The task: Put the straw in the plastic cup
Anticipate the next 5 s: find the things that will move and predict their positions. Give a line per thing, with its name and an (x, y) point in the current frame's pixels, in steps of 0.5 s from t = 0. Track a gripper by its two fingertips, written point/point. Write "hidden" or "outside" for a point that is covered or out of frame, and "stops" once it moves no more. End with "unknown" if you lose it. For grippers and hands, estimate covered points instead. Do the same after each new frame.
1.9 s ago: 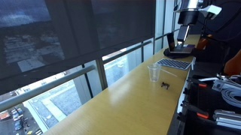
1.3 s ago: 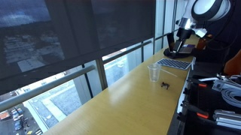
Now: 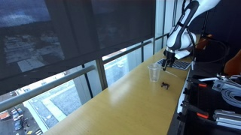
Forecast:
translucent white straw: (168, 72) (168, 72) (168, 72) (168, 72) (169, 73) (175, 68) (187, 55) (178, 51) (173, 54) (170, 57) (167, 60)
gripper: (170, 67)/(165, 70) (169, 71)/(163, 74) (166, 72)/(164, 73) (165, 72)/(164, 73) (166, 74)/(166, 74) (173, 69)/(173, 70) (182, 57)/(182, 57) (178, 51)/(177, 51) (169, 57)/(168, 57) (163, 63)/(162, 63) (163, 64)/(162, 64)

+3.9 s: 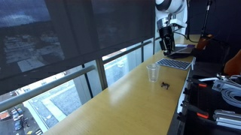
translucent white straw: (174, 53) (170, 56) (167, 59) (165, 60) (166, 59) (168, 56) (170, 56) (169, 57) (167, 58) (166, 59) (165, 59)
gripper: (170, 56)/(169, 56) (164, 63)/(163, 63) (163, 64)/(162, 64) (163, 65)/(162, 65) (163, 64)/(162, 64) (164, 60)/(163, 60) (167, 60)/(166, 60) (167, 61)/(166, 61) (164, 62)/(163, 62) (163, 63)/(162, 63) (161, 63)/(160, 63)

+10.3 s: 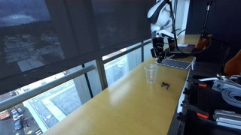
translucent white straw: (163, 61) (162, 60) (162, 59) (162, 60) (162, 60) (161, 60) (158, 62) (154, 65) stops
gripper: (161, 64)/(160, 64) (160, 62)/(159, 62) (161, 61)/(160, 61) (161, 61)/(159, 61) (160, 61)/(159, 61) (160, 63)/(159, 62) (158, 63)/(157, 62) (160, 62)/(153, 59) (160, 62)/(150, 57) (164, 56)/(157, 54) (167, 44)/(166, 45)

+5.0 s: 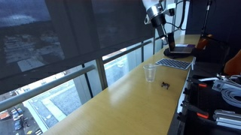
gripper: (167, 44)/(166, 45) (165, 52)/(168, 55) (157, 56)/(164, 62) (154, 57)/(162, 64) (155, 57)/(163, 65) (156, 56)/(163, 64) (155, 50)/(160, 57) (154, 50)/(160, 58) (156, 55)/(163, 63) (157, 56)/(164, 64) (155, 54)/(161, 61)

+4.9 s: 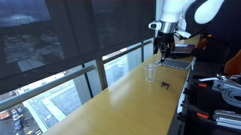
gripper: (155, 54)/(162, 61) (154, 54)/(160, 61) (153, 56)/(160, 64) (153, 58)/(161, 66) (153, 57)/(160, 65) (154, 54)/(160, 62) (153, 47)/(157, 54) (152, 41)/(155, 47) (149, 44)/(153, 51) (151, 50)/(156, 58) (154, 52)/(160, 59)

